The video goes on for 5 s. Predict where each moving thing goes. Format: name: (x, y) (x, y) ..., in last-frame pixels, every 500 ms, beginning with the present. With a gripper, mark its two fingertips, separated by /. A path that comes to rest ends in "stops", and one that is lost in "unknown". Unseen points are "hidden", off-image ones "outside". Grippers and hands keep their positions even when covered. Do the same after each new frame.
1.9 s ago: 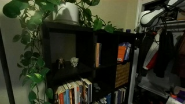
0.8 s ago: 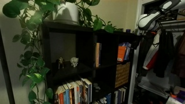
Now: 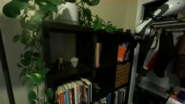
black robot gripper: (127, 51)/(131, 51) (126, 51)/(130, 51) (125, 52)/(129, 51) (124, 52)/(129, 52) (123, 52)/(128, 52) (122, 53)/(126, 53) (120, 53)/(126, 53) (120, 53)/(125, 53) (120, 53)/(125, 53) (120, 53)/(124, 53) (121, 53)/(123, 53)

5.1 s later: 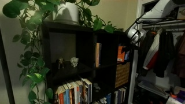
orange book: (121, 54) (122, 54) (124, 55) (124, 55) (125, 56) (126, 57) (126, 57) (122, 56) (119, 53) (116, 50) (113, 49)
black robot gripper: (121, 53)/(123, 53) (124, 54)/(125, 53) (126, 54)/(128, 54) (127, 55)/(128, 54) (127, 55)/(128, 54) (128, 56)/(129, 55) (128, 56)/(129, 56) (124, 55)/(126, 54) (121, 52)/(122, 51) (118, 49)/(119, 49) (115, 48)/(117, 47)

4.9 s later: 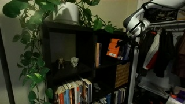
orange book: (114, 48) (112, 51) (111, 53) (111, 55) (111, 55) (110, 55) (109, 55) (108, 55) (109, 54) stops
black robot gripper: (116, 47)/(117, 47) (114, 50)/(116, 49) (113, 53)/(114, 52) (113, 54)/(114, 53) (111, 55)/(116, 53) (110, 55)/(116, 53) (110, 54)/(117, 53) (112, 54)/(118, 54) (113, 55)/(119, 54) stops

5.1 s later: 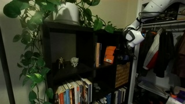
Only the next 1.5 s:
black robot gripper: (114, 55)/(120, 55) (116, 58)/(122, 56) (118, 60)/(124, 59) (120, 63)/(126, 61)

